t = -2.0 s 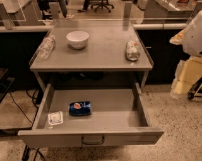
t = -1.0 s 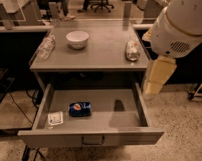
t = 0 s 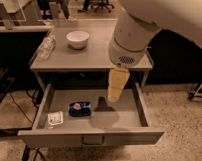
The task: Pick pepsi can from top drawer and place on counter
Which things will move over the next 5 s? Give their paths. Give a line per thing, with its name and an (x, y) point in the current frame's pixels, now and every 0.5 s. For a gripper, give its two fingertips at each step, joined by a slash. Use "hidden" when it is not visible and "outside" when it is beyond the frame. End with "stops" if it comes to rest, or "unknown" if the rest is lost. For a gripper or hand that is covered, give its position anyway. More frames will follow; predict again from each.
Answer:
robot gripper with yellow fingers: (113, 100)/(113, 50) (107, 103)/(107, 56) (95, 109)/(97, 66) (88, 112)/(91, 71) (83, 116)/(86, 77) (77, 119)/(81, 83) (77, 121)/(80, 86) (74, 126)/(77, 92) (74, 128)/(77, 94) stops

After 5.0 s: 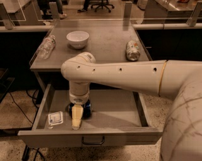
blue Pepsi can: (80, 109) (80, 109) (80, 109) (80, 109) (80, 109) (80, 109) (80, 109) (81, 108) (84, 105) (87, 102) (89, 97)
robot gripper with yellow fingers: (76, 128)/(79, 95) (77, 124)/(80, 89) (78, 122)/(81, 89) (79, 122)/(82, 92) (80, 122)/(82, 94) (80, 119)/(82, 98) (81, 117)/(82, 101) (82, 115)/(83, 101) (85, 112)/(87, 98) (87, 110)/(90, 95) (90, 105)/(93, 90)

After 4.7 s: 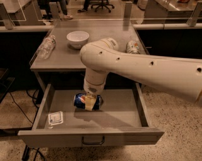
blue Pepsi can: (88, 102) (90, 95) (92, 88) (95, 79) (95, 72) (99, 67) (101, 61) (103, 54) (102, 46) (102, 45) (102, 45)
robot gripper with yellow fingers: (88, 109)/(91, 94) (90, 103)/(93, 88) (92, 96)/(95, 81) (94, 87)/(98, 72) (94, 81)/(98, 65) (97, 75)/(103, 60) (99, 68)/(106, 54) (100, 61)/(108, 48) (99, 53)/(108, 39) (99, 51)/(108, 39) (99, 50)/(108, 39)

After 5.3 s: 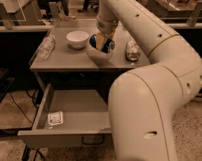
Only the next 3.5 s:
blue Pepsi can: (102, 44) (103, 47) (105, 48) (106, 50) (106, 50) (106, 49) stops
robot gripper with yellow fingers: (99, 50)/(108, 38) (100, 52)/(109, 41) (101, 53)/(110, 43) (102, 55)/(111, 44) (103, 55)/(111, 44) (103, 54)/(112, 44) (104, 54)/(113, 42) (99, 57)/(117, 40)

